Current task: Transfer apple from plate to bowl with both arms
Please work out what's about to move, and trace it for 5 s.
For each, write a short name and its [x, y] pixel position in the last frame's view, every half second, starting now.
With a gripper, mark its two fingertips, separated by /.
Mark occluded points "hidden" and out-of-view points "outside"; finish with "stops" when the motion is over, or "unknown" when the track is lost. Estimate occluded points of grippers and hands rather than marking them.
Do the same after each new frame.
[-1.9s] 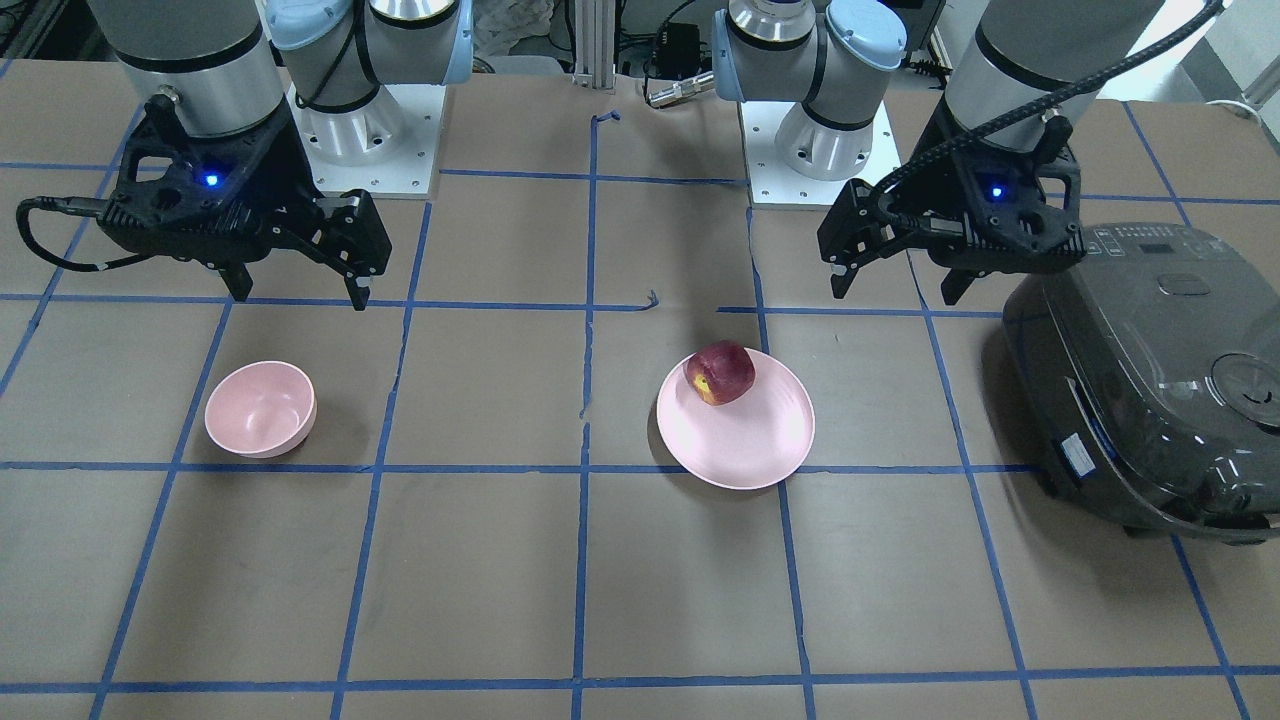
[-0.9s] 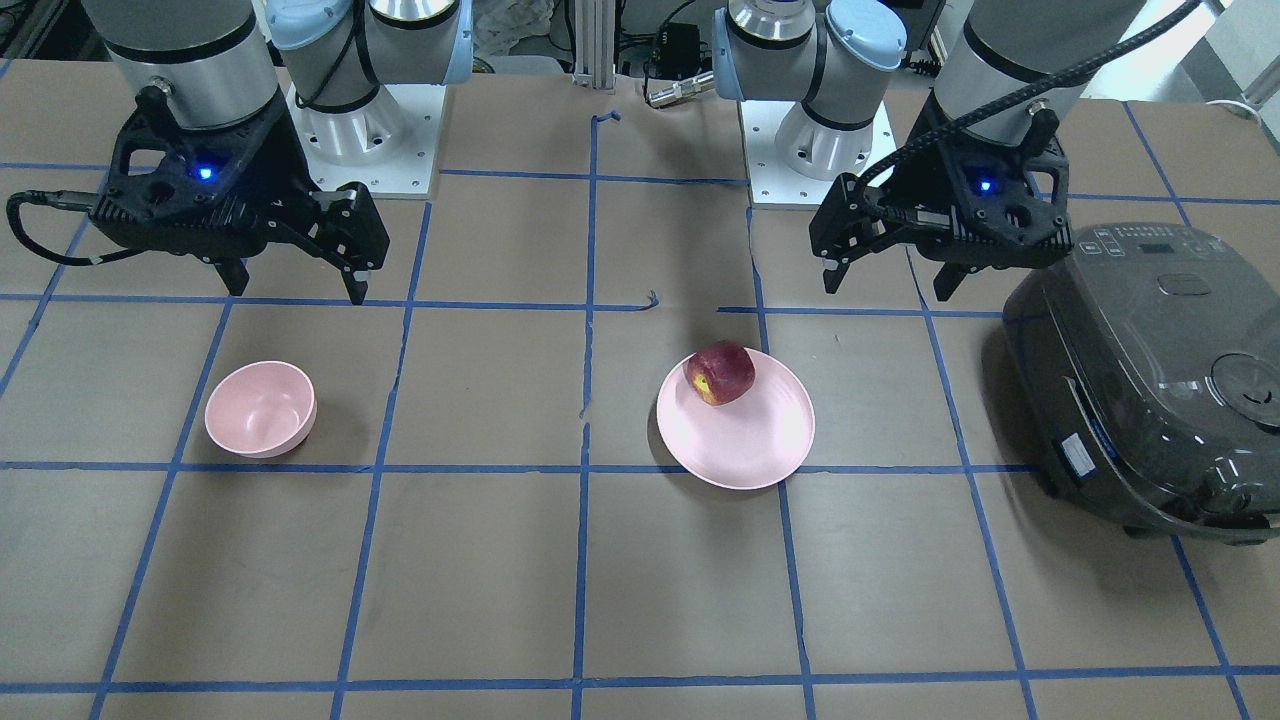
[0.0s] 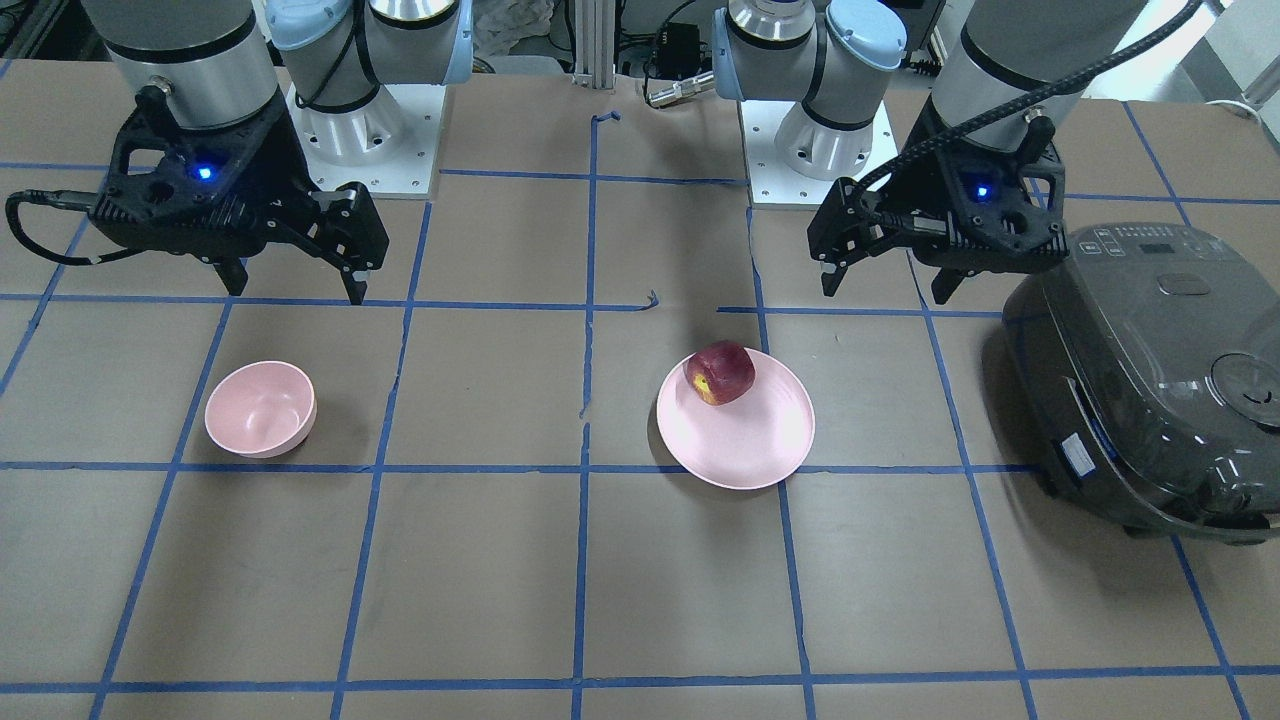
red apple: [720, 372] [720, 372] [720, 372] [720, 372] [720, 372] [724, 376] [726, 381] [727, 386] [728, 391] [693, 393] [649, 388]
small pink bowl: [260, 408] [260, 408] [260, 408] [260, 408] [260, 408] [260, 408] [260, 408] [260, 408] [260, 408] [260, 408] [291, 411]
robot's left gripper: [933, 294]/[833, 289] [932, 296]/[832, 291] [930, 297]/[830, 292] [916, 297]/[818, 291] [810, 339]/[726, 333] [780, 373]/[710, 386] [766, 367]/[704, 388] [760, 372]/[702, 390] [760, 392]/[709, 400] [746, 415]/[685, 413] [655, 393]/[592, 386]
robot's right gripper: [356, 295]/[247, 287] [356, 295]/[247, 287] [356, 295]/[247, 287] [356, 295]/[247, 287] [356, 295]/[247, 287] [357, 295]/[248, 287] [357, 296]/[249, 288] [299, 324]/[192, 322] [230, 374]/[142, 374] [255, 405]/[187, 405] [235, 417]/[215, 417]

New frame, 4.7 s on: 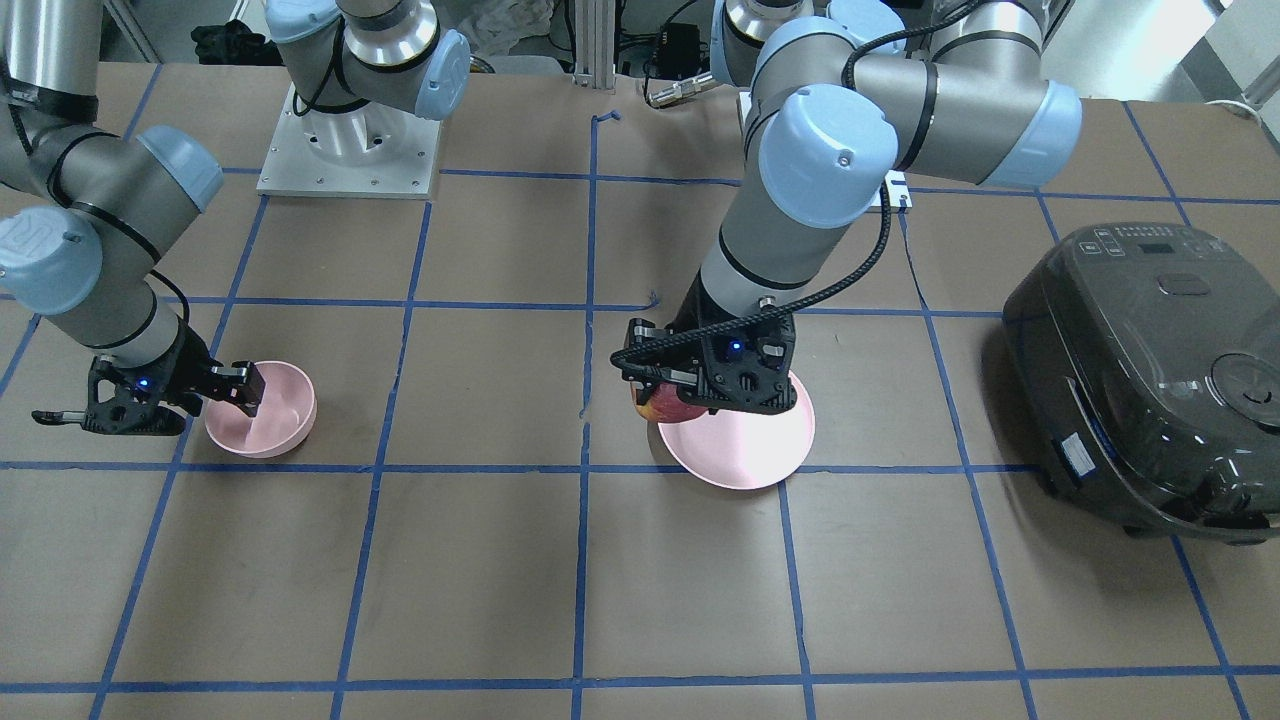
red apple: [672, 394] [633, 383] [593, 373] [584, 364] [582, 363] [575, 369] [543, 383] [508, 397] [482, 408] stops
small pink bowl: [260, 408] [314, 412] [368, 417] [440, 406] [476, 399] stops
robot's left gripper: [710, 406]/[647, 400] [628, 391]/[566, 383] [619, 388]/[556, 379] [622, 376]/[559, 366] [624, 371]/[562, 362] [614, 379]/[553, 373] [563, 390]/[504, 388] [534, 401]/[477, 401] [526, 412]/[470, 412] [532, 415]/[460, 413] [564, 411]/[486, 400]
robot's right gripper: [255, 411]/[201, 410] [222, 421]/[218, 421] [297, 426]/[294, 426] [417, 407]/[414, 407] [448, 397]/[437, 397] [423, 408]/[357, 405] [358, 336]/[261, 328] [330, 284]/[226, 273] stops

